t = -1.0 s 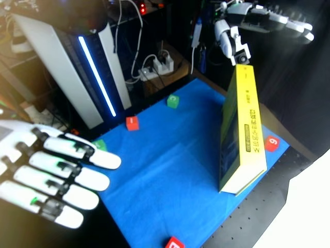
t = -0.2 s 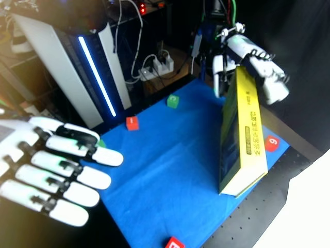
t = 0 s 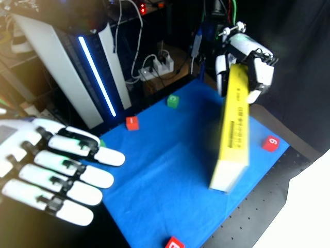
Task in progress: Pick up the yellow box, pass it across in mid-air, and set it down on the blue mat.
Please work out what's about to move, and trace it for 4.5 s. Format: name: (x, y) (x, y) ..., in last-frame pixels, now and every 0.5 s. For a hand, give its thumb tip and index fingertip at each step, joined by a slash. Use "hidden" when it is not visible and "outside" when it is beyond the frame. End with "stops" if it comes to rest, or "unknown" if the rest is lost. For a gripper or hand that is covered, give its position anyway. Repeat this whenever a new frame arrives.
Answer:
yellow box: (232, 129) (213, 126) (178, 123) (173, 123) (181, 121) (168, 132) (155, 142) (142, 152) (147, 158) (151, 163)
left robot hand: (99, 143)/(124, 160) (105, 134)/(136, 138) (120, 113)/(162, 93) (133, 123)/(167, 119) (142, 123)/(175, 131) (124, 129)/(152, 143) (106, 135)/(128, 155) (89, 142)/(105, 166) (98, 152)/(118, 181) (105, 160)/(129, 192)
right robot hand: (221, 95)/(250, 102) (210, 89)/(235, 96) (188, 75)/(207, 87) (177, 75)/(193, 89) (178, 73)/(195, 84) (189, 72)/(221, 73) (201, 71)/(247, 61) (212, 71)/(272, 50) (212, 69)/(272, 49) (212, 67)/(272, 48)

